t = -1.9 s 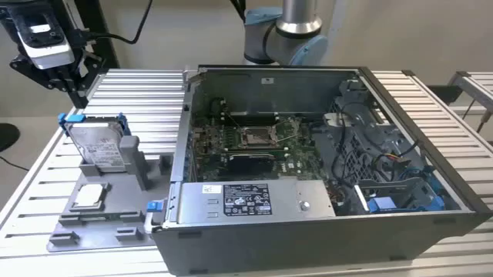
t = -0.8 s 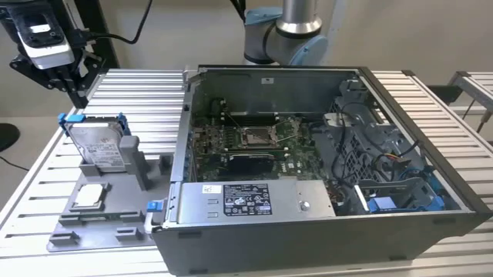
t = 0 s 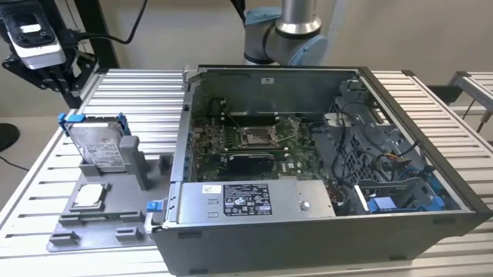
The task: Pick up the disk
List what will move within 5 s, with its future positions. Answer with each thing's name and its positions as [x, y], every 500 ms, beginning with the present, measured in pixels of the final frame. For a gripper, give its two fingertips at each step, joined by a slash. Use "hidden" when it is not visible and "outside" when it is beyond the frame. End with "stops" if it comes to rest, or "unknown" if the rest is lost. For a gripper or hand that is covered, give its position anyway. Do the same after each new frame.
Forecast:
gripper: [78, 106]/[78, 106] [73, 107]/[73, 107] [68, 107]/[68, 107] [66, 107]/[66, 107] stops

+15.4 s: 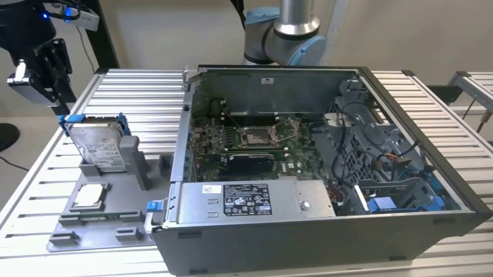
gripper: [68, 108]/[68, 108] [68, 108]/[68, 108] [69, 103]/[66, 110] [72, 87]/[57, 119] [72, 87]/[57, 119] [73, 90]/[59, 122] [76, 94]/[62, 126] [78, 97]/[65, 129] [80, 100]/[68, 132] [83, 103]/[71, 134] [84, 106]/[73, 138]

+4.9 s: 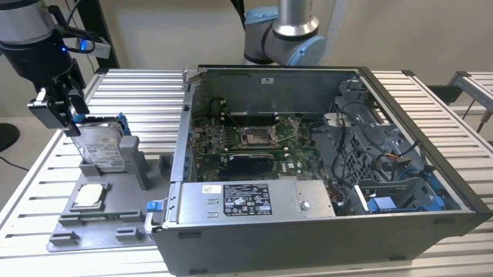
gripper: [84, 106]/[73, 137] [86, 109]/[75, 141] [87, 112]/[77, 144] [89, 116]/[79, 147] [89, 116]/[79, 148] [90, 117]/[80, 148] [90, 117]/[80, 148] [88, 136]/[88, 136] stops

